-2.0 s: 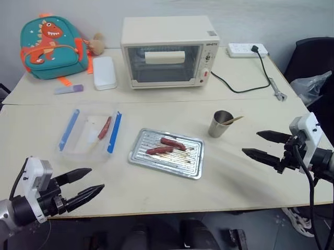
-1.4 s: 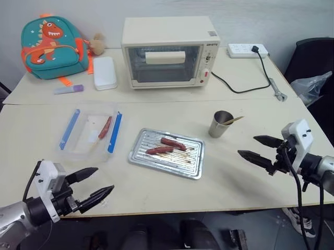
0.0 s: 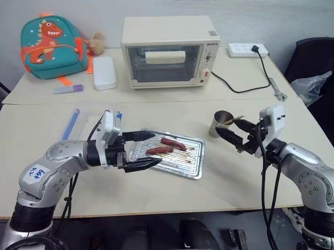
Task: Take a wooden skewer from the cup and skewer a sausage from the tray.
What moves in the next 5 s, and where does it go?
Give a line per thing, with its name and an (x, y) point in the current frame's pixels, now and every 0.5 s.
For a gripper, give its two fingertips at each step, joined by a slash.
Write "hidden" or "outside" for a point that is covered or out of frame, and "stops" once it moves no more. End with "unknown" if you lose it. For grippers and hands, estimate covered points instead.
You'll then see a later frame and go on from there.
wooden skewer: (228, 122) (228, 122) (228, 122) (227, 123) (226, 123) (217, 118) (236, 80) (202, 91) (193, 94) stops
steel cup: (220, 124) (220, 124) (220, 124) (220, 124) (219, 124) (213, 124) stops
wooden skewer: (228, 122) (228, 122) (228, 122) (225, 122) (224, 122) (212, 120) (215, 118) stops
left gripper: (156, 135)/(162, 160) (157, 132)/(163, 156) (158, 131)/(164, 155) (159, 128)/(166, 153) (160, 126)/(167, 151) (161, 124)/(168, 149) (166, 111)/(175, 137) (180, 89)/(193, 115) (189, 88)/(199, 104) (190, 85)/(198, 96) (193, 92)/(196, 96)
right gripper: (233, 120)/(215, 128) (241, 119)/(223, 127) (235, 117)/(218, 124) (229, 116)/(214, 123) (224, 115)/(219, 118) (220, 109)/(218, 112) (250, 52)/(247, 55) (219, 62)/(216, 65) (210, 67)/(208, 70) stops

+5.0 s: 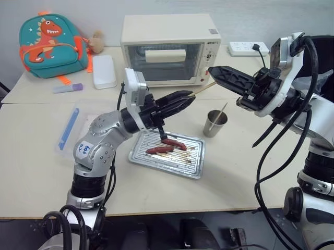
wooden skewer: (193, 94) (183, 96) (144, 121) (116, 139) (114, 135) (115, 132) (116, 131) (116, 130) (115, 129) (117, 129) (122, 134)
red sausage: (159, 151) (159, 151) (157, 151) (157, 151) (157, 151) (156, 151) (155, 151) (155, 150) (154, 150) (157, 149) (169, 146)
left gripper: (193, 92)/(196, 96) (183, 95)/(185, 99) (141, 121)/(142, 125) (112, 140)/(113, 144) (110, 135)/(112, 139) (112, 133)/(113, 137) (112, 132)/(114, 136) (112, 130)/(114, 134) (112, 129)/(113, 133) (114, 129)/(116, 133) (119, 134)/(121, 138)
right gripper: (210, 67)/(208, 70) (211, 72)/(207, 77) (203, 105)/(196, 116) (174, 133)/(172, 151) (161, 137)/(159, 154) (155, 145)/(153, 156) (152, 145)/(152, 159) (150, 144)/(151, 152) (150, 146)/(150, 152) (154, 145)/(153, 151) (165, 143)/(164, 148)

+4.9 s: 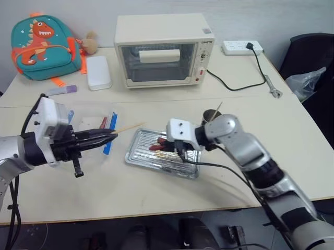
wooden skewer: (120, 131) (133, 146) (140, 150) (145, 151) (147, 151) (150, 150) (152, 148) stops
red sausage: (164, 147) (187, 140) (194, 141) (196, 144) (196, 147) (196, 147) stops
left gripper: (117, 131)/(118, 135) (128, 145)/(129, 150) (134, 149)/(135, 153) (139, 149)/(139, 154) (141, 148)/(141, 153) (144, 148)/(144, 153) (146, 146)/(146, 151) stops
right gripper: (160, 144)/(160, 149) (183, 138)/(183, 143) (188, 139)/(189, 144) (189, 142)/(190, 147) (188, 145)/(189, 151) (187, 145)/(188, 151) (189, 141)/(191, 148) stops

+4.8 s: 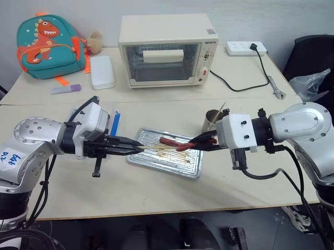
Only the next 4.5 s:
wooden skewer: (150, 147) (151, 147) (152, 146) (157, 143) (164, 141) (168, 142) (154, 143) (106, 129) (75, 124) (85, 138)
red sausage: (196, 145) (196, 145) (195, 144) (194, 142) (195, 140) (197, 142) (179, 138) (123, 115) (85, 108) (100, 122)
red sausage with a stick: (100, 133) hidden hidden hidden hidden hidden hidden (102, 133) (100, 135) (94, 137)
left gripper: (144, 145)/(145, 151) (145, 145)/(145, 150) (146, 144)/(146, 149) (151, 141)/(151, 146) (158, 138)/(158, 144) (162, 140)/(162, 145) (148, 142)/(148, 146) (101, 131)/(103, 134) (63, 125)/(70, 127) (48, 129)/(64, 133)
right gripper: (188, 142)/(189, 148) (188, 141)/(189, 148) (188, 140)/(189, 147) (187, 138)/(188, 145) (187, 137)/(188, 143) (186, 136)/(187, 146) (184, 125)/(186, 144) (188, 106)/(188, 130) (184, 102)/(183, 132) (183, 104)/(183, 134)

